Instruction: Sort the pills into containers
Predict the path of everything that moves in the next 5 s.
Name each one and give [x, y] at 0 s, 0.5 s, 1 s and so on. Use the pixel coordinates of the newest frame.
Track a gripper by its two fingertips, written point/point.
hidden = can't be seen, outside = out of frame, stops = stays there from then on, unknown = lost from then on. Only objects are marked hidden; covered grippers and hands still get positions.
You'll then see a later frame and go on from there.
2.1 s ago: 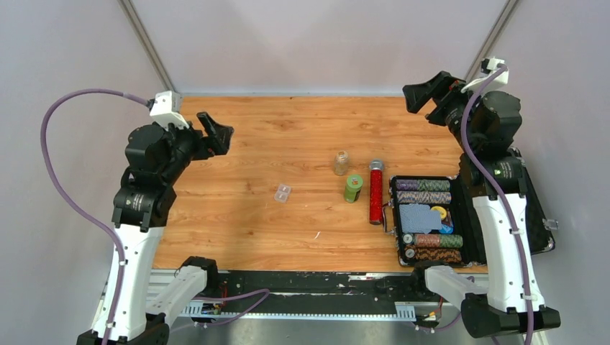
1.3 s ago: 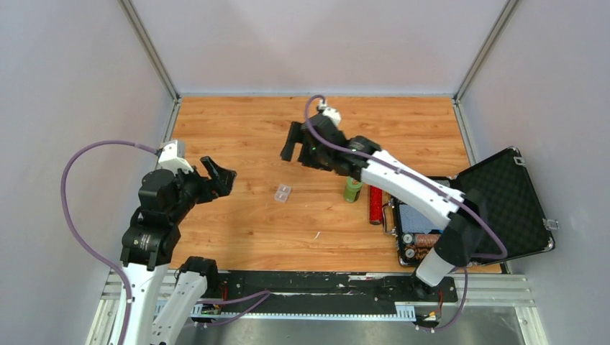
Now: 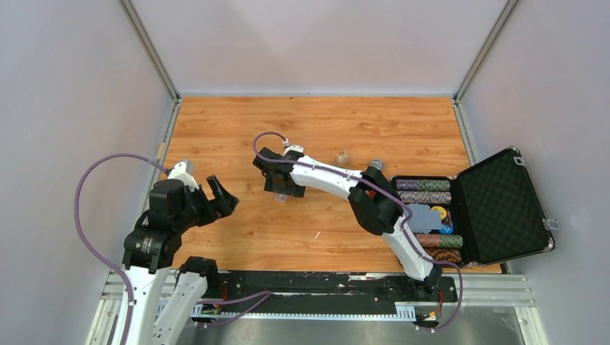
clear plastic pill box: [282, 193] [285, 196] [286, 197] [292, 199] hidden [292, 198] [290, 192] [284, 172] [280, 163] [276, 166] [274, 171]
robot's left gripper: [212, 208]/[237, 199] [213, 207]/[238, 197] [217, 202]/[241, 192] [220, 202]/[244, 192] [222, 201]/[245, 191] [220, 201]/[243, 190] [227, 203]/[249, 191] [256, 175]/[268, 164] [271, 163]/[278, 155] [275, 163]/[276, 161] [272, 169]/[273, 167]
robot's right gripper: [277, 189]/[298, 193] [282, 191]/[293, 190] [280, 196]/[298, 194] [286, 204]/[304, 203] [283, 206]/[305, 202] [285, 204]/[299, 198] [285, 198]/[296, 193] [281, 182]/[291, 176] [274, 173]/[283, 166] [270, 174]/[280, 169] [267, 180]/[287, 172]

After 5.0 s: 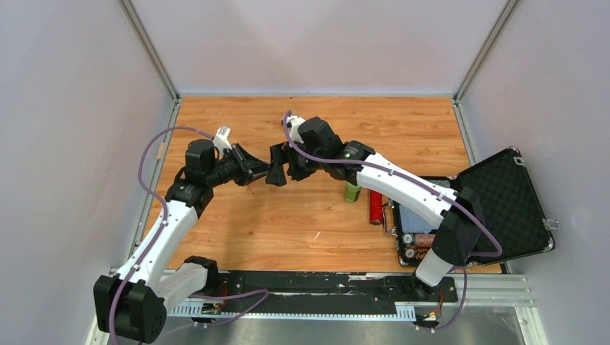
clear plastic pill box: [274, 172] [275, 173] [278, 172] [282, 168] [283, 163] [283, 159] [283, 163] [285, 171] [290, 197] stops
robot's left gripper: [272, 169]/[273, 167] [270, 169]/[272, 167] [272, 168]/[274, 166] [273, 163]/[274, 161] [274, 156]/[275, 155] [275, 154]/[276, 153] [275, 156]/[277, 154] [262, 172]/[275, 160] [248, 183]/[267, 171] [246, 187]/[265, 175] [249, 181]/[269, 174]
robot's right gripper: [267, 180]/[287, 173] [274, 176]/[294, 169] [297, 167]/[315, 165] [297, 159]/[320, 158] [295, 160]/[310, 160] [292, 158]/[296, 157] [292, 157]/[293, 157] [296, 168]/[297, 168] [298, 194]/[300, 194] [293, 192]/[305, 190] [308, 165]/[331, 162]

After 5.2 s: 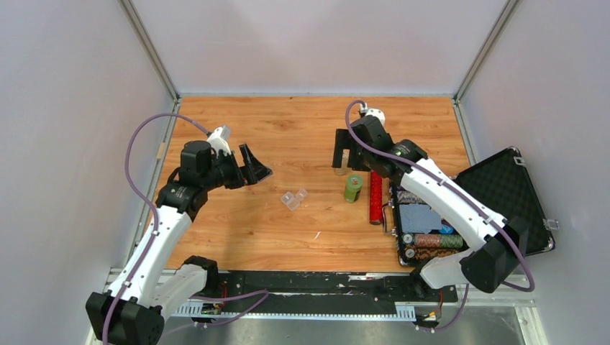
green pill bottle: [353, 189] [353, 189] [352, 188] [341, 182] [313, 174] [308, 175] [306, 176] [303, 172] [300, 168] stops
green bottle cap: [355, 181] [355, 181] [354, 181] [345, 174] [325, 168] [320, 169] [317, 169] [314, 166] [311, 163] stops
robot's left gripper: [250, 175]/[270, 170] [254, 173]/[273, 169] [254, 172]/[273, 169] [269, 175]/[287, 179] [290, 161]/[303, 182] [305, 180]/[307, 192] [305, 188]/[306, 200] [297, 175]/[302, 188] [292, 166]/[298, 180] [296, 177]/[300, 191] [292, 172]/[297, 187]
robot's right gripper: [335, 160]/[366, 162] [344, 180]/[371, 184] [346, 183]/[361, 185] [335, 174]/[350, 176] [313, 168]/[325, 169] [309, 170]/[318, 170] [310, 180]/[315, 175] [302, 158]/[319, 158] [297, 155]/[310, 163] [303, 172]/[309, 169] [298, 164]/[313, 164]

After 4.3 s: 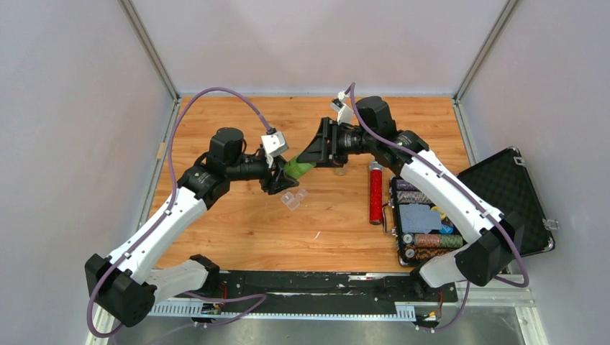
robot's right gripper: [298, 161]/[308, 164] [301, 176]/[311, 165] [296, 162]/[309, 169] [297, 168]/[304, 169] [296, 168]/[308, 158] [294, 161]/[307, 167] [296, 169]/[304, 167] [295, 156]/[311, 154] [293, 153]/[302, 161] [295, 163]/[302, 162] [294, 155]/[312, 162]

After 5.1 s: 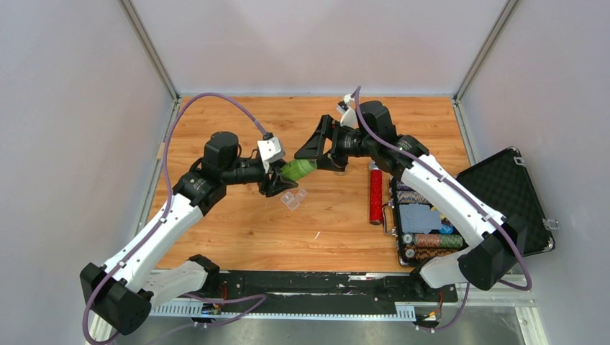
robot's left gripper: [292, 169]/[298, 184] [295, 173]/[299, 187] [300, 177]/[303, 191] [296, 168]/[301, 183] [299, 174]/[302, 189] [304, 180]/[304, 195] [298, 172]/[301, 187] [296, 176]/[299, 191] [296, 178]/[298, 193] [290, 169]/[295, 184] [291, 170]/[295, 185]
robot's right gripper: [296, 156]/[311, 164] [299, 160]/[309, 164] [303, 156]/[321, 158] [305, 157]/[315, 165] [308, 165]/[315, 166] [309, 168]/[319, 159] [305, 158]/[319, 163] [306, 166]/[314, 168] [305, 171]/[316, 165] [302, 165]/[313, 171] [300, 160]/[310, 166]

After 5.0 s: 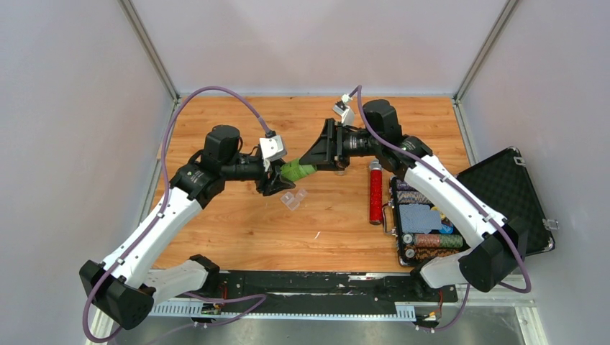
green pill bottle: [297, 170] [297, 176] [292, 180] [280, 180] [275, 181] [274, 185] [273, 190] [275, 196] [279, 199] [286, 206] [285, 207]
green bottle cap: [311, 165] [316, 160] [325, 161] [337, 180] [345, 198] stops
robot's left gripper: [291, 170]/[295, 185] [295, 174]/[297, 190] [292, 178]/[295, 195] [273, 179]/[281, 194] [267, 179]/[277, 191] [267, 188]/[277, 199] [264, 196]/[275, 204] [266, 207]/[278, 213] [272, 208]/[284, 214] [277, 214]/[290, 221] [275, 216]/[288, 223]
robot's right gripper: [300, 161]/[309, 166] [309, 169]/[314, 166] [317, 156]/[324, 152] [328, 181]/[342, 183] [340, 204]/[354, 204] [331, 199]/[356, 201] [327, 179]/[355, 183] [328, 179]/[356, 184] [330, 178]/[358, 184] stops

